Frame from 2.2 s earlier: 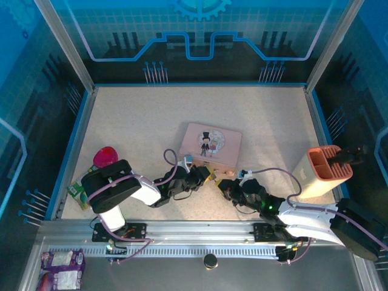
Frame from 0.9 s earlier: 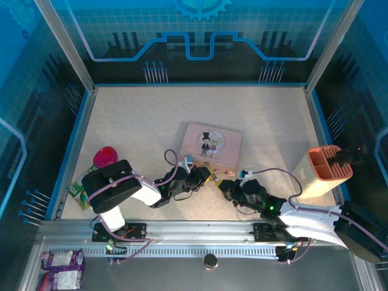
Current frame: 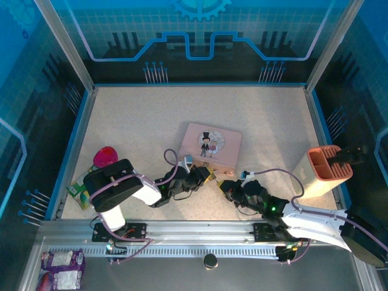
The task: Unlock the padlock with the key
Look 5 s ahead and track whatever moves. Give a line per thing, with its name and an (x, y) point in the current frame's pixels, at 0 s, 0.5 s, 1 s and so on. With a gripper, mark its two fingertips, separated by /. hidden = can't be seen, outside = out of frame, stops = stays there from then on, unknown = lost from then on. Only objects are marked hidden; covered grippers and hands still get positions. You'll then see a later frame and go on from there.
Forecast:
brass padlock: (210, 172) (210, 172) (210, 172) (211, 172) (211, 171) (209, 171) (203, 169) stops
small metal key: (217, 181) (216, 181) (216, 181) (216, 180) (216, 179) (213, 179) (207, 178) stops
robot's left gripper: (211, 172)/(212, 171) (211, 172)/(211, 171) (211, 172)/(212, 171) (213, 172)/(214, 171) (212, 171)/(213, 170) (209, 171)/(210, 170) (202, 168)/(203, 167) stops
robot's right gripper: (219, 184)/(219, 184) (218, 184)/(218, 185) (218, 183)/(218, 184) (217, 181)/(217, 181) (216, 178)/(216, 180) (223, 176)/(227, 179) (209, 184)/(215, 180) (205, 187)/(210, 179) (204, 185)/(209, 179) (203, 181)/(207, 177) (204, 178)/(205, 177)

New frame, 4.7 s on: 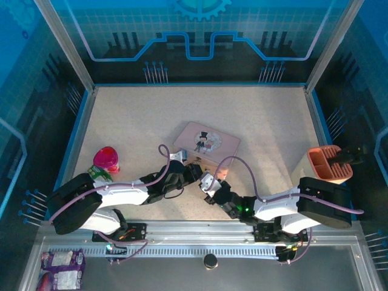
pink tin box: (206, 149) (206, 147) (206, 148) (206, 149) (206, 148) (206, 147) (207, 146) (208, 145) (210, 144) (210, 142) (213, 140)
robot's left gripper: (201, 169)/(202, 169) (201, 168)/(202, 167) (197, 172)/(201, 170) (185, 164)/(194, 160) (178, 161)/(190, 158) (172, 158)/(184, 155) (170, 158)/(182, 156) (172, 156)/(185, 155) (174, 141)/(187, 140) (177, 140)/(190, 139) (182, 143)/(194, 142)
robot's right gripper: (203, 180)/(206, 177) (205, 177)/(205, 176) (203, 180)/(204, 180) (208, 183)/(208, 183) (208, 182)/(212, 181) (204, 178)/(210, 176) (203, 176)/(209, 174) (202, 174)/(206, 174) (200, 172)/(204, 172) (200, 172)/(204, 172) (207, 167)/(211, 167)

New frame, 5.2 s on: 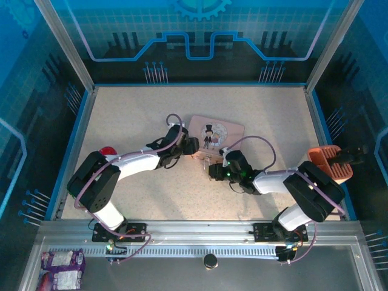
pink tin box: (215, 140) (219, 141) (221, 137) (221, 135) (221, 135) (220, 134) stops
brass padlock: (207, 167) (216, 170) (218, 166) (219, 162) (221, 161) (223, 158) (227, 155) (229, 151) (231, 148) (230, 146) (224, 160)
small metal key: (210, 179) (215, 181) (216, 176) (215, 170) (215, 169) (218, 167) (222, 163) (225, 158) (228, 155) (228, 156) (225, 172)
robot's left gripper: (183, 145)/(196, 144) (191, 153)/(203, 152) (196, 158)/(208, 157) (196, 163)/(208, 162) (191, 150)/(204, 148) (192, 148)/(204, 146) (192, 148)/(204, 145) (193, 148)/(204, 145) (192, 148)/(204, 145) (181, 144)/(195, 141) (157, 154)/(173, 155)
robot's right gripper: (210, 168)/(214, 168) (218, 171)/(222, 171) (220, 166)/(223, 168) (219, 162)/(222, 165) (220, 161)/(221, 164) (224, 159)/(226, 162) (226, 156)/(227, 159) (229, 151)/(231, 154) (238, 145)/(239, 148) (235, 143)/(238, 145) (222, 165)/(226, 164)

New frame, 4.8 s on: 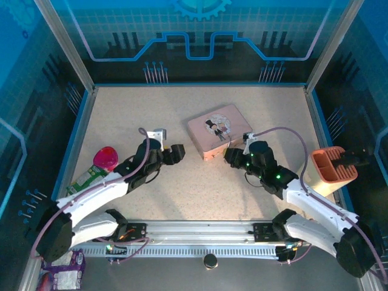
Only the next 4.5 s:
brass padlock: (227, 147) (221, 175) (225, 189) (226, 193) stops
small metal key: (226, 161) (226, 186) (230, 200) (231, 203) stops
robot's left gripper: (167, 148)/(182, 147) (154, 156)/(170, 158) (154, 157)/(170, 159) (153, 158)/(170, 160) (148, 148)/(169, 151) (135, 132)/(158, 136) (126, 137)/(148, 138) (130, 137)/(150, 140) (129, 134)/(149, 135) (129, 134)/(149, 135)
robot's right gripper: (226, 151)/(230, 152) (221, 181)/(225, 179) (226, 194)/(230, 192) (225, 197)/(233, 193) (219, 171)/(239, 159) (238, 146)/(258, 136) (241, 147)/(261, 138) (245, 139)/(265, 132) (249, 138)/(269, 134) (250, 137)/(270, 134)

